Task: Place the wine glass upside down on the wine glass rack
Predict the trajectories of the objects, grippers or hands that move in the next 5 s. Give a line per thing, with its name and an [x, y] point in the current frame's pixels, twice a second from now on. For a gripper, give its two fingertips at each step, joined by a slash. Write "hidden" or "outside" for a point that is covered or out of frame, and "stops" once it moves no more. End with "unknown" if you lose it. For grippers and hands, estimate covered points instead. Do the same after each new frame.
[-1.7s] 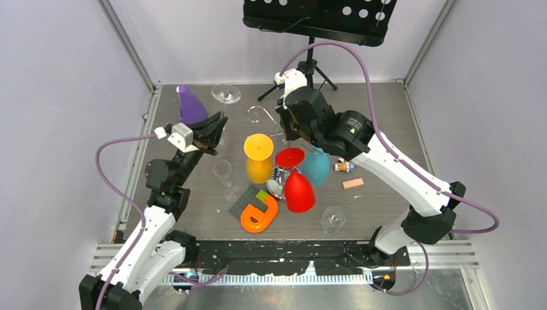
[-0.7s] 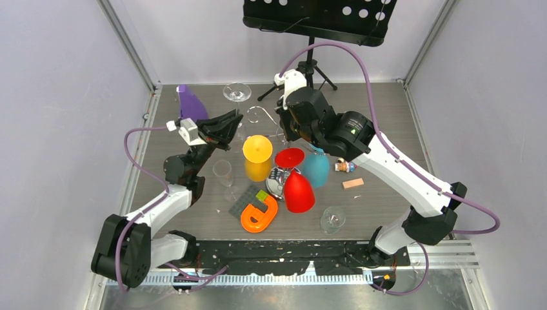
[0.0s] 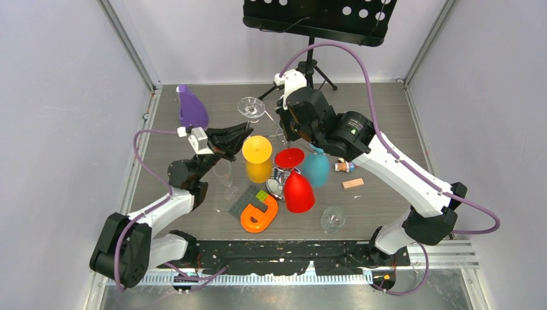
clear wine glass: [246, 133] [252, 137] [256, 137] [258, 130] [257, 126] [256, 128] [257, 130] [255, 132] stops
red wine glass: [296, 181] [296, 181] [296, 181] [296, 181] [296, 181] [296, 181] [296, 180] [292, 179] [288, 177] stops
robot's left gripper: [250, 125]/[250, 126] [257, 131]/[258, 131] [262, 133]/[263, 134] [260, 123]/[261, 124] [256, 118]/[256, 118] [254, 121]/[255, 122] [259, 126]/[259, 127] [262, 130]/[264, 132] [259, 126]/[264, 132] [239, 120]/[255, 135] [218, 123]/[243, 138]

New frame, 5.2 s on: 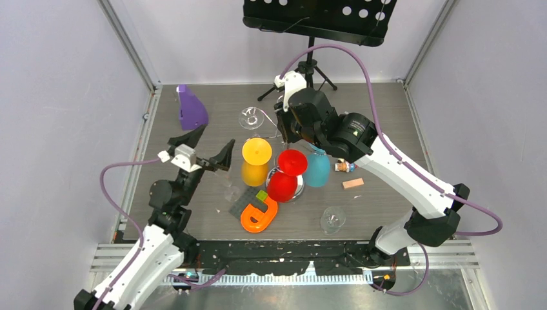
clear champagne flute: [227, 178] [227, 178] [227, 178] [227, 178] [226, 179] [225, 180] [216, 177] [194, 166] [184, 154] [197, 152] [208, 153]
robot's left gripper: [205, 126]/[232, 138] [190, 146]/[215, 146] [195, 171]/[216, 166] [201, 173]/[217, 169] [203, 171]/[217, 169] [207, 173]/[217, 172] [206, 172]/[207, 172] [168, 170]/[169, 170] [157, 166]/[157, 166] [179, 158]/[179, 158] [184, 159]/[184, 159]
robot's right gripper: [279, 127]/[285, 124] [277, 119]/[290, 112] [287, 110]/[302, 104] [302, 113]/[317, 106] [310, 116]/[327, 109] [319, 114]/[337, 107] [327, 115]/[344, 108] [323, 116]/[344, 107] [274, 120]/[291, 105] [251, 132]/[263, 118] [254, 126]/[261, 119]

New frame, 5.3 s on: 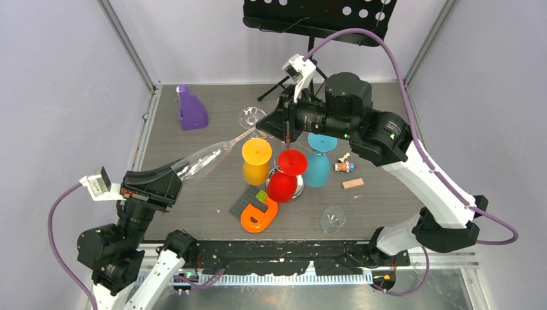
clear champagne flute: [215, 153] [250, 150] [279, 171] [284, 202] [286, 208] [289, 204] [292, 200] [272, 195] [244, 190] [216, 185] [213, 187]
robot's left gripper: [187, 158]/[188, 160] [188, 157]/[191, 164] [213, 140]/[218, 154] [263, 163]/[264, 182] [297, 170]/[301, 184] [306, 178]/[308, 186] [306, 187]/[307, 188] [242, 170]/[242, 171] [223, 165]/[224, 165] [217, 166]/[217, 166] [215, 169]/[216, 169]
robot's right gripper: [258, 124]/[259, 124] [304, 103]/[304, 103] [317, 134]/[317, 134] [307, 154]/[307, 153] [302, 165]/[302, 164] [306, 164]/[306, 163] [311, 161]/[312, 160] [309, 153]/[318, 131] [286, 127]/[299, 121] [279, 126]/[291, 121] [280, 124]/[286, 121]

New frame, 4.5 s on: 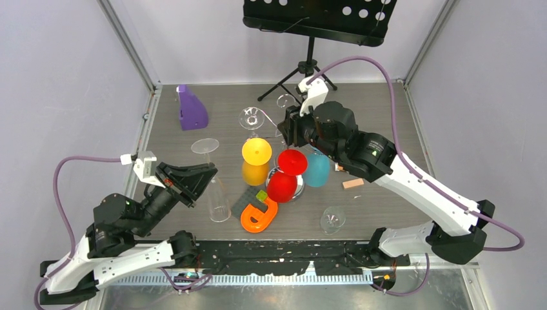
clear wine glass: [253, 134] [253, 134] [253, 134] [253, 134] [252, 137] [251, 147] [250, 170] [253, 188] [254, 190] stops
clear champagne flute: [214, 185] [213, 188] [214, 188] [214, 189] [213, 190] [213, 189] [207, 185] [213, 181] [230, 178] [239, 174] [246, 173]
chrome wine glass rack: [285, 149] [285, 149] [285, 149] [285, 149] [284, 151] [284, 154] [282, 159] [279, 164] stops
yellow wine glass: [256, 162] [256, 162] [256, 162] [256, 162] [259, 165] [269, 175] [282, 190] [293, 200] stops
red wine glass: [286, 176] [286, 176] [286, 176] [287, 176] [292, 177] [304, 178] [315, 176] [319, 177] stops
blue wine glass: [319, 158] [319, 158] [319, 158] [319, 158] [320, 157] [322, 152] [317, 143] [309, 143] stops
orange plastic letter: [259, 215] [259, 215] [259, 215] [259, 215] [258, 216] [257, 219] [255, 222] [250, 226] stops
grey baseplate with green brick: [250, 204] [250, 204] [250, 204] [250, 204] [249, 205] [248, 207] [246, 209] [243, 212] stops
robot's left gripper: [217, 166]/[217, 167] [215, 169]/[216, 169] [216, 170]/[217, 171] [216, 171]/[216, 171] [216, 172]/[217, 172] [215, 172]/[216, 173] [207, 171]/[208, 171] [216, 168]/[217, 169] [236, 167]/[237, 168] [240, 159]/[241, 160] [250, 159]/[251, 160]
robot's right gripper: [280, 126]/[290, 122] [280, 123]/[286, 121] [280, 123]/[284, 121] [281, 126]/[284, 125] [281, 130]/[284, 128] [281, 132]/[283, 130] [276, 146]/[276, 142] [275, 155]/[275, 152] [276, 156]/[275, 153] stops

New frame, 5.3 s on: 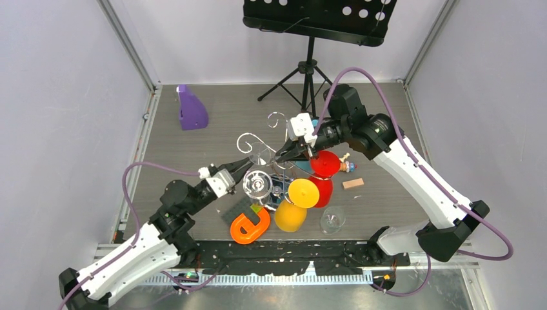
clear wine glass: [257, 191] [255, 194] [255, 194] [257, 189] [253, 188] [248, 177] [247, 176] [246, 181] stops
clear champagne flute: [253, 176] [244, 160] [242, 166] [242, 161] [244, 154] [240, 147] stops
chrome wine glass rack: [280, 166] [280, 166] [280, 166] [279, 165] [278, 163] [275, 159] stops
yellow wine glass: [296, 206] [296, 203] [296, 202] [295, 202] [293, 199] [286, 189] stops
red wine glass: [322, 179] [321, 179] [321, 177] [321, 176] [320, 175] [314, 167] stops
blue wine glass: [310, 146] [310, 146] [309, 145] [309, 144] [307, 142] [300, 138] stops
robot's left gripper: [254, 159]/[255, 160] [246, 144]/[247, 145] [243, 157]/[244, 158] [250, 155]/[255, 162] [229, 148]/[249, 171] [209, 160]/[232, 175] [198, 169]/[221, 171] [196, 175]/[216, 172] [197, 183]/[216, 178] [196, 185]/[215, 181] [201, 188]/[219, 183]
robot's right gripper: [278, 159]/[277, 156] [278, 159]/[277, 155] [279, 159]/[278, 156] [277, 156]/[276, 152] [276, 154]/[275, 151] [273, 149]/[272, 140] [271, 143]/[273, 125] [312, 115]/[328, 97] [347, 176]/[365, 177] [340, 197]/[356, 200] [336, 205]/[349, 209]

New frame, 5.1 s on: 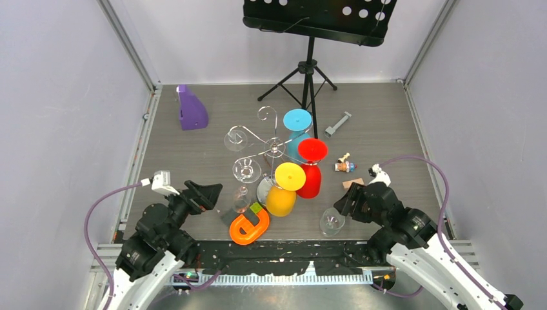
short-stemmed clear goblet: [332, 222] [332, 224] [332, 224] [333, 223] [334, 222] [346, 195] [365, 161] [371, 114] [326, 100] [305, 100] [306, 105]
robot's left gripper: [202, 188]/[220, 184] [204, 188]/[222, 184] [205, 189]/[223, 184] [206, 189]/[223, 185] [206, 189]/[224, 185] [204, 188]/[222, 184] [185, 170]/[204, 172] [182, 138]/[202, 151] [219, 122]/[235, 141] [247, 110]/[268, 126] [263, 103]/[280, 114]
robot's right gripper: [335, 206]/[348, 210] [333, 208]/[347, 212] [333, 218]/[346, 220] [339, 221]/[344, 221] [347, 220]/[348, 220] [359, 193]/[360, 193] [383, 159]/[385, 159] [392, 109]/[394, 109] [343, 93]/[344, 92] [326, 94]/[328, 93] [326, 100]/[328, 99]

